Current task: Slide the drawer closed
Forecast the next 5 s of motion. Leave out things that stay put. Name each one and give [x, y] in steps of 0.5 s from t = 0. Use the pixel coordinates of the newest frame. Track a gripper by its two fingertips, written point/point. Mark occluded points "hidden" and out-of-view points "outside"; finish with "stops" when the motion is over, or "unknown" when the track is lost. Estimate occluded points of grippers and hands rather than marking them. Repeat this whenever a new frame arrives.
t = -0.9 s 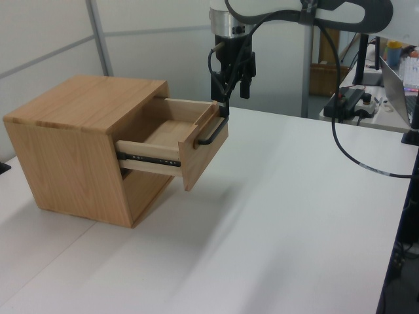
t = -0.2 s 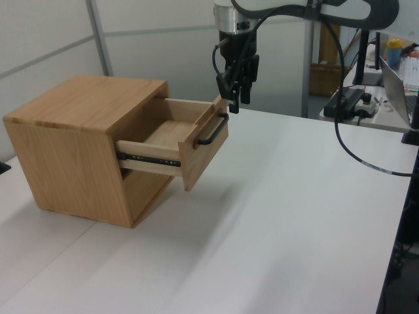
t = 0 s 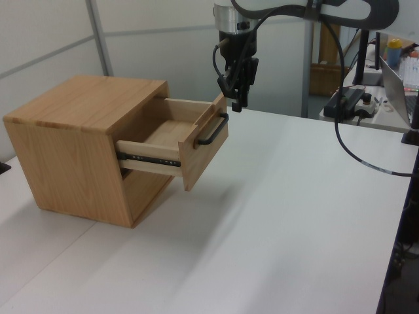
wooden drawer with black handle: [175, 139] [175, 139] [175, 139] [175, 139] [175, 139] [160, 137] [137, 135] [120, 132] [116, 132] stops
gripper: [243, 106]/[237, 111] [240, 109]/[240, 109] [239, 117]/[239, 117] [233, 137]/[232, 137] [214, 134]/[214, 134] [191, 134]/[191, 134] [160, 131]/[160, 131] [138, 128]/[138, 128] [131, 128]/[131, 128] [143, 128]/[143, 129] [186, 118]/[186, 118]

